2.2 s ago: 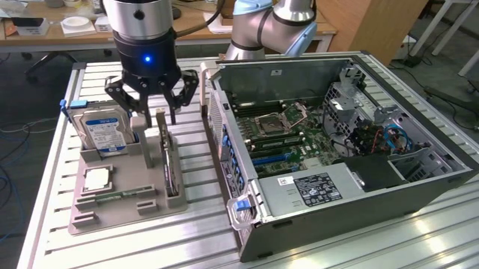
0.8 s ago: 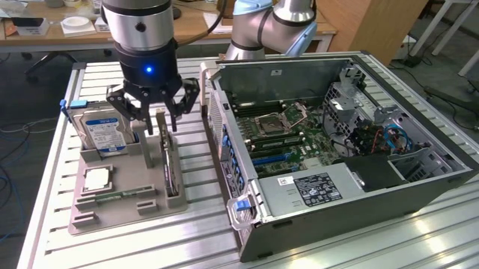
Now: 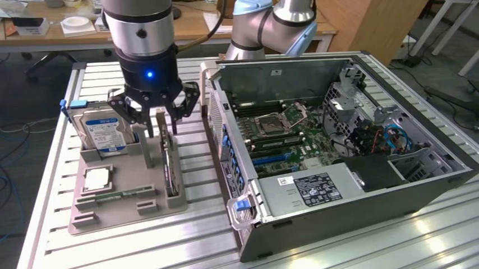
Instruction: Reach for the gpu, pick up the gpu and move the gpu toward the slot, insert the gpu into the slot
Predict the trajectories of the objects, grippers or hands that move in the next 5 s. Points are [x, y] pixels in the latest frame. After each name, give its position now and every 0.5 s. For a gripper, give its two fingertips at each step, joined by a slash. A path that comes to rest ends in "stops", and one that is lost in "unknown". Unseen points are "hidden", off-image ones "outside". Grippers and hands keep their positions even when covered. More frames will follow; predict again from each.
black two-finger gripper: [152, 137]/[174, 134] [152, 139]/[174, 136] [152, 141]/[174, 138] [153, 143]/[174, 140] [153, 145]/[174, 142] [152, 146]/[174, 143] [151, 147]/[173, 144] [151, 148]/[173, 145] [151, 150]/[173, 147] stops

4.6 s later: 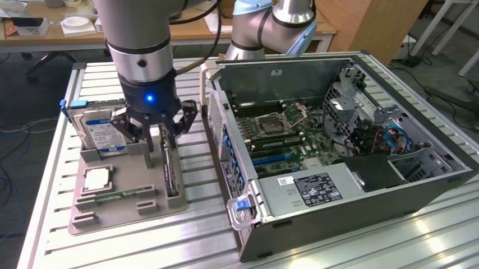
black two-finger gripper: [152, 152]/[174, 149] [152, 153]/[174, 150] [152, 154]/[174, 151] [152, 155]/[174, 152] [153, 156]/[174, 153] [153, 158]/[174, 155] [153, 159]/[174, 156] stops

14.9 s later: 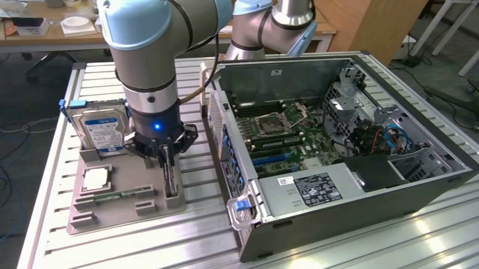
graphics card: [166, 156] [166, 155] [166, 154] [166, 153] [165, 152] [165, 151] [165, 150] [165, 148] [165, 146] stops
black two-finger gripper: [162, 167]/[173, 166] [162, 166]/[173, 165] [162, 166]/[173, 164] [162, 165]/[172, 163] [162, 164]/[172, 162] [162, 162]/[172, 161] [161, 162]/[172, 160] [161, 160]/[171, 158] [160, 158]/[171, 157] stops

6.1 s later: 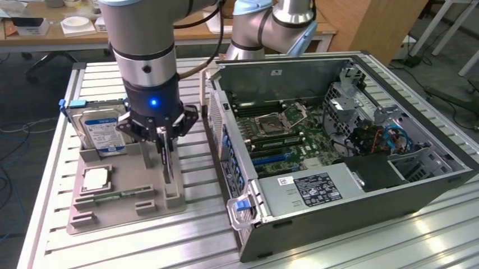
graphics card: [164, 141] [164, 140] [164, 138] [163, 137] [163, 135] [162, 134] [162, 132] [162, 130] [161, 128] stops
black two-finger gripper: [160, 153]/[171, 152] [160, 152]/[171, 150] [159, 151]/[171, 149] [159, 149]/[171, 148] [159, 148]/[171, 147] [159, 147]/[171, 145] [158, 145]/[170, 143] [158, 143]/[170, 142] [158, 141]/[170, 140] stops

